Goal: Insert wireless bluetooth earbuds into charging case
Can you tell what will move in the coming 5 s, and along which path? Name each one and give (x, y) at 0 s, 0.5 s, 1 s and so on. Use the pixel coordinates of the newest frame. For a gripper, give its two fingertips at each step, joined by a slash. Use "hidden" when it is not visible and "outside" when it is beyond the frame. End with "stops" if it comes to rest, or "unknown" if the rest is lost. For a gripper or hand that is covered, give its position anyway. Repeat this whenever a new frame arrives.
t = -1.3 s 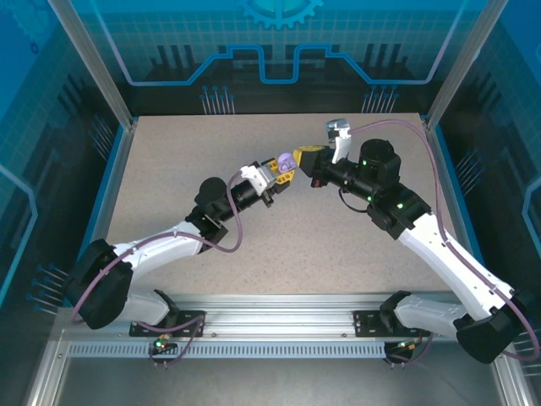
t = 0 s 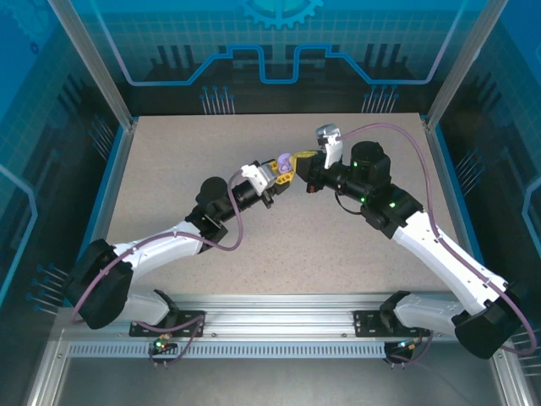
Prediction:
robot's left gripper: (286, 160)/(291, 167) (286, 160)/(291, 167) (286, 161)/(291, 167) (286, 161)/(291, 167) (286, 161)/(291, 167) (286, 161)/(291, 167) (286, 161)/(291, 167) (288, 166)/(293, 172) (288, 165)/(293, 168) (287, 191)/(291, 190) (289, 201)/(294, 200)
robot's right gripper: (296, 151)/(297, 151) (297, 152)/(297, 152) (297, 148)/(297, 147) (303, 140)/(303, 140) (298, 153)/(298, 153) (309, 156)/(309, 156) (293, 126)/(294, 125) (290, 155)/(290, 155) (321, 169)/(331, 171) (323, 182)/(348, 189) (324, 181)/(350, 189)

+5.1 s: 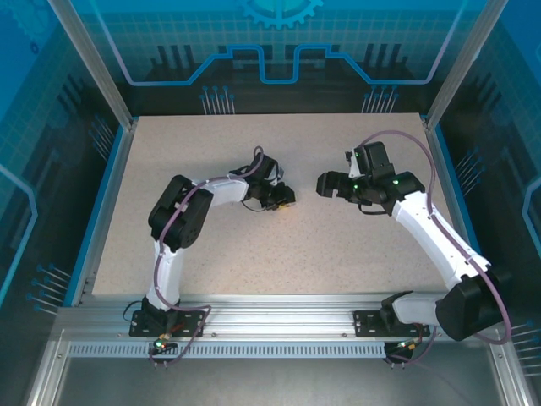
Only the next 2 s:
robot's left gripper: (288, 202)/(293, 200) (259, 200)/(283, 194) (208, 176)/(238, 179) (165, 191)/(196, 189) (177, 192)/(206, 193)
robot's right gripper: (324, 181)/(350, 189) (327, 177)/(355, 186) (357, 173)/(389, 180) (365, 190)/(396, 192) (361, 190)/(391, 189)

